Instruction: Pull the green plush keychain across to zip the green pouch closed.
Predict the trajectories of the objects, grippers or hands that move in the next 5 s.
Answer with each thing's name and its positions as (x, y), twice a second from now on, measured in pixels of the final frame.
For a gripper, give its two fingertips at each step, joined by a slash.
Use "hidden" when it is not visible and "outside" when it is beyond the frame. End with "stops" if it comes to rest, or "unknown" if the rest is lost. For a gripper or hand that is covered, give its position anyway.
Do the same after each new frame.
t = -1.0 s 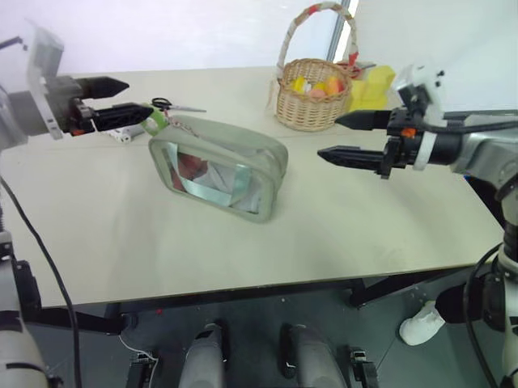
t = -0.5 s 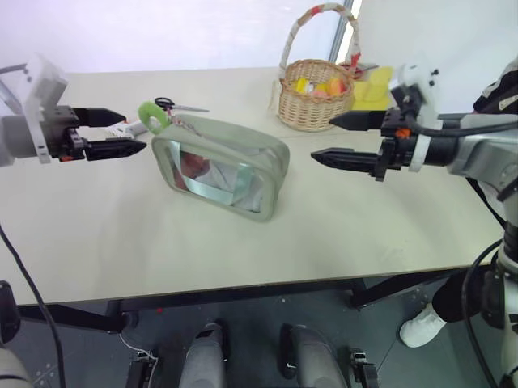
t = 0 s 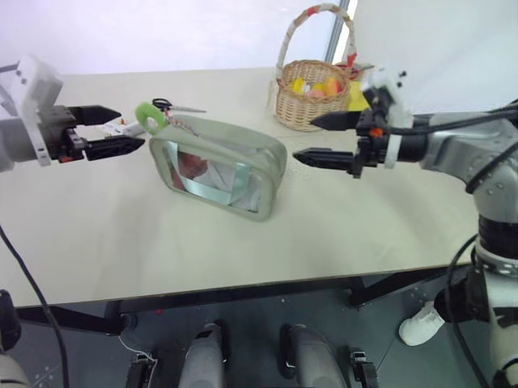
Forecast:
green pouch: (219, 166) (222, 165) (216, 161) (213, 155) (210, 157) (210, 158) stops
green plush keychain: (151, 118) (157, 117) (152, 117) (149, 120) (147, 129) (147, 129) (147, 130) (147, 132) (149, 131) (163, 130) (177, 129)
left gripper: (122, 115)/(145, 141) (137, 123)/(160, 150) (134, 124)/(159, 151) (129, 124)/(155, 151) (130, 125)/(156, 151) (131, 125)/(157, 152) (117, 123)/(144, 149) (110, 116)/(137, 139) (131, 123)/(157, 139) (150, 123)/(167, 135) (168, 123)/(177, 131)
right gripper: (310, 122)/(292, 155) (238, 121)/(221, 155) (233, 141)/(225, 163) (232, 139)/(230, 147) (229, 142)/(226, 151) (236, 138)/(234, 151) (257, 124)/(255, 152) (260, 150)/(256, 158) stops

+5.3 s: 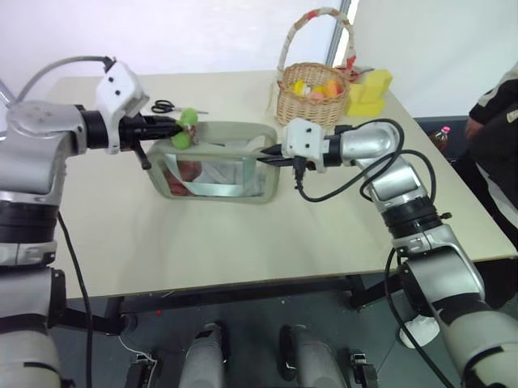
green pouch: (212, 161) (213, 160) (214, 160) (215, 160) (216, 161) (218, 161) (218, 161) stops
green plush keychain: (185, 129) (197, 125) (203, 123) (202, 123) (202, 121) (203, 120) (204, 119) (222, 97) (287, 103) (307, 155) (297, 180)
left gripper: (180, 123)/(184, 129) (153, 119)/(172, 147) (147, 139)/(164, 159) (157, 150)/(167, 160) (163, 153)/(168, 159) (164, 153)/(169, 158) (165, 153)/(170, 158) (166, 153)/(171, 158) (168, 152)/(172, 157) (171, 151)/(175, 156) (162, 147)/(174, 162)
right gripper: (260, 151)/(256, 159) (260, 149)/(256, 157) (260, 148)/(256, 156) (261, 133)/(258, 155) (240, 101)/(235, 136) (209, 94)/(201, 125) (204, 113)/(201, 128) (222, 91)/(221, 99) (289, 98)/(287, 104) (306, 153)/(304, 159) (310, 157)/(301, 173)

